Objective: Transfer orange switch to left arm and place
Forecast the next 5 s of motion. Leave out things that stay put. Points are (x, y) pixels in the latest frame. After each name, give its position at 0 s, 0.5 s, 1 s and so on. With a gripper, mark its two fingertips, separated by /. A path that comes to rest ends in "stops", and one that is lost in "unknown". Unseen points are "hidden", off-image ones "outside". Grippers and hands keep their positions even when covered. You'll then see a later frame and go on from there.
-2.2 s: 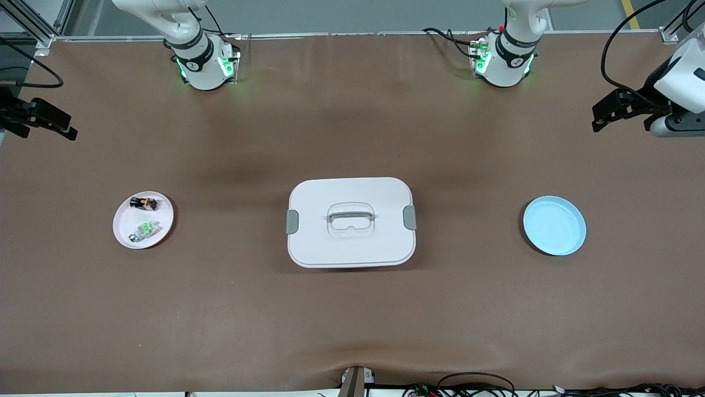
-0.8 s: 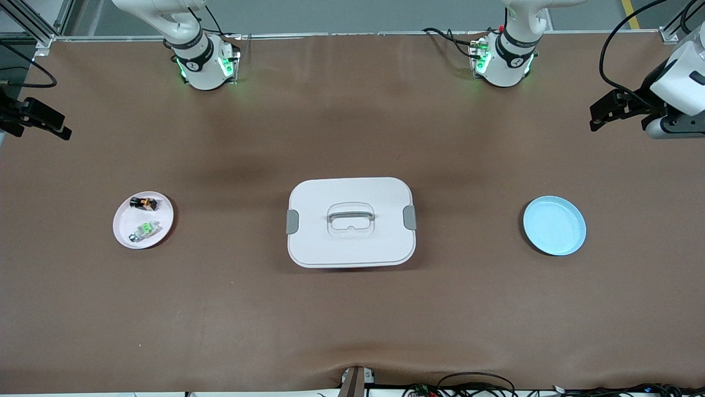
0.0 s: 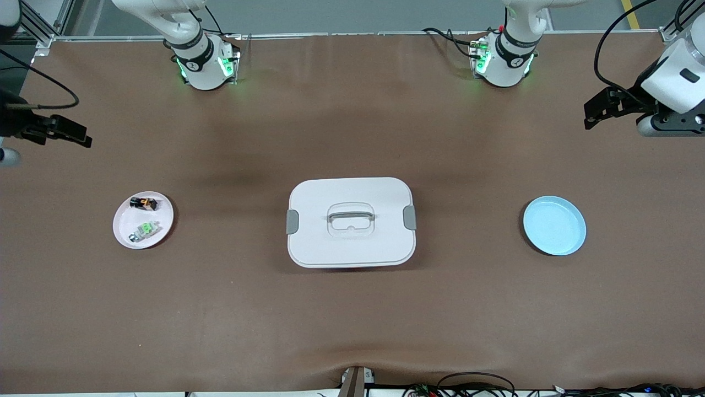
orange and black switch: (143, 203) (143, 203) (143, 203) (143, 203) (143, 203) (143, 203) (143, 203) (143, 203) (143, 203) (135, 197) (121, 186)
robot's right gripper: (47, 141)/(89, 144) (67, 170)/(108, 173) (85, 186)/(121, 188) (101, 189)/(133, 190) (116, 196)/(146, 197) (123, 201)/(152, 202) (126, 203)/(155, 204) (128, 203)/(155, 204) (132, 203)/(153, 204) (129, 204)/(150, 203) (109, 185)/(132, 184)

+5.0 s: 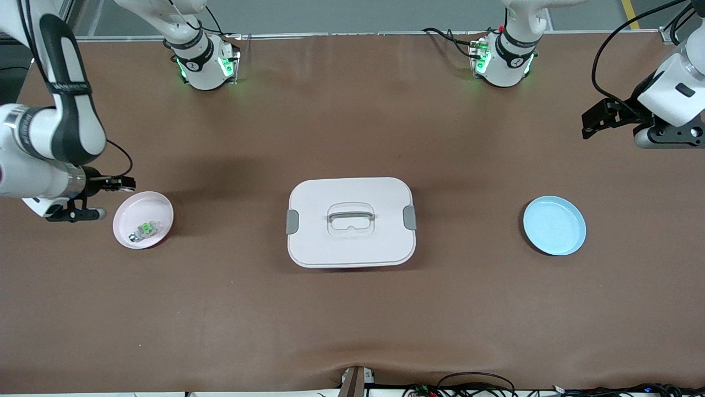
orange and black switch: (121, 185) (134, 164) (194, 151) (255, 139) (314, 130) (365, 134) (396, 140) (405, 143) stops
robot's left gripper: (586, 135)/(632, 135) (585, 135)/(631, 135) (584, 133)/(631, 134) (584, 133)/(631, 133) (568, 131)/(614, 133) (499, 131)/(543, 143) (464, 118)/(503, 137) (442, 116)/(476, 138) (433, 117)/(465, 134) (415, 125)/(445, 137) (403, 127)/(431, 137)
robot's right gripper: (109, 184)/(132, 184) (125, 161)/(148, 162) (169, 149)/(192, 153) (237, 131)/(259, 140) (305, 117)/(324, 132) (359, 122)/(372, 143) (397, 127)/(406, 150) (402, 129)/(410, 152) stops

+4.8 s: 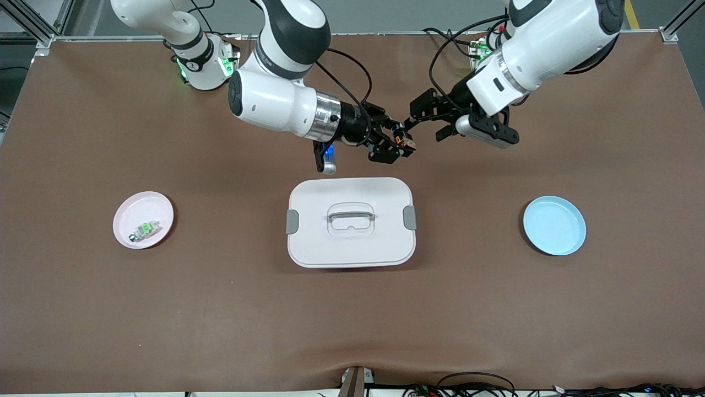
orange and black switch: (405, 143) (405, 143) (405, 143) (405, 143) (405, 143) (428, 157) (471, 167) (508, 177) hidden (548, 210) (551, 214)
robot's left gripper: (407, 126)/(436, 136) (401, 131)/(428, 140) (395, 137)/(416, 144) (396, 138)/(409, 143) (396, 138)/(409, 143) (416, 151)/(429, 155) (466, 160)/(480, 165) (507, 169)/(521, 177) (528, 180)/(538, 191) (541, 197)/(549, 209) (554, 209)/(559, 222)
robot's right gripper: (403, 129)/(411, 152) (403, 129)/(411, 152) (403, 129)/(411, 152) (403, 130)/(411, 153) (403, 130)/(411, 153) (399, 126)/(409, 157) (390, 126)/(402, 156) (338, 122)/(358, 143) (297, 124)/(324, 135) (261, 135)/(291, 140) (200, 145)/(232, 145)

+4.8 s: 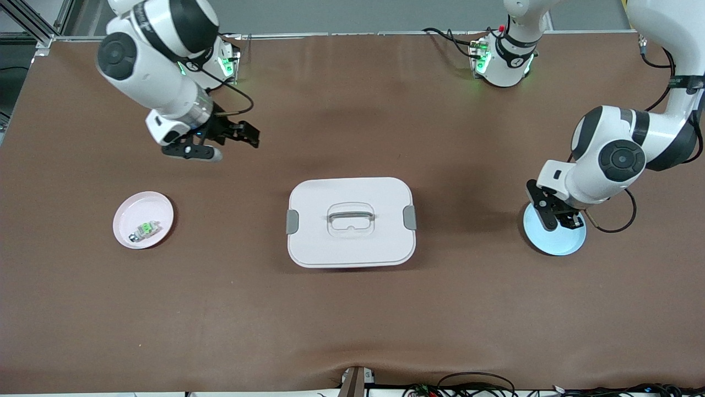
robot's left gripper: (549, 205)/(555, 218) (564, 211)/(569, 224) (558, 216)/(561, 228) (554, 218)/(556, 230) (558, 212)/(563, 239) (574, 217)/(586, 247) (581, 209)/(601, 239) (554, 205)/(584, 230) (512, 205)/(548, 220) (556, 186)/(598, 192) (593, 139)/(638, 139)
robot's right gripper: (225, 142)/(256, 144) (165, 150)/(196, 149) (108, 142)/(142, 141) (80, 137)/(118, 137) (44, 135)/(89, 137) (43, 136)/(87, 138) (45, 138)/(89, 141) (42, 138)/(86, 140) (46, 138)/(89, 140) (44, 139)/(87, 141) (40, 140)/(83, 143)

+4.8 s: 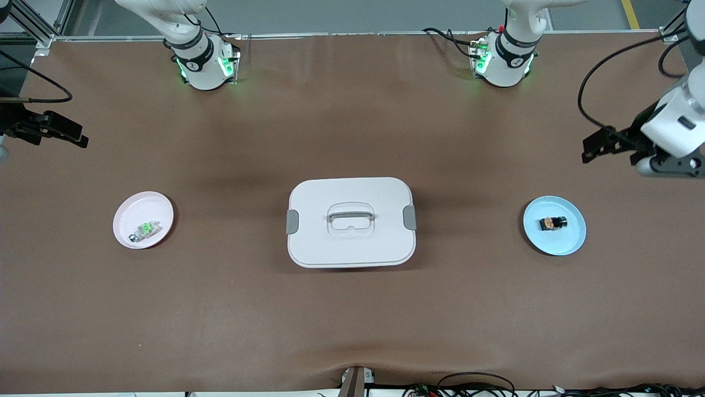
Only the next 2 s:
robot's left gripper: (585, 160)/(629, 162) (601, 127)/(646, 127) (605, 110)/(651, 109) (598, 101)/(645, 102) (603, 101)/(651, 101)
robot's right gripper: (42, 141)/(86, 143) (40, 134)/(83, 137) (35, 131)/(79, 133) (33, 131)/(77, 133) (29, 131)/(74, 133)

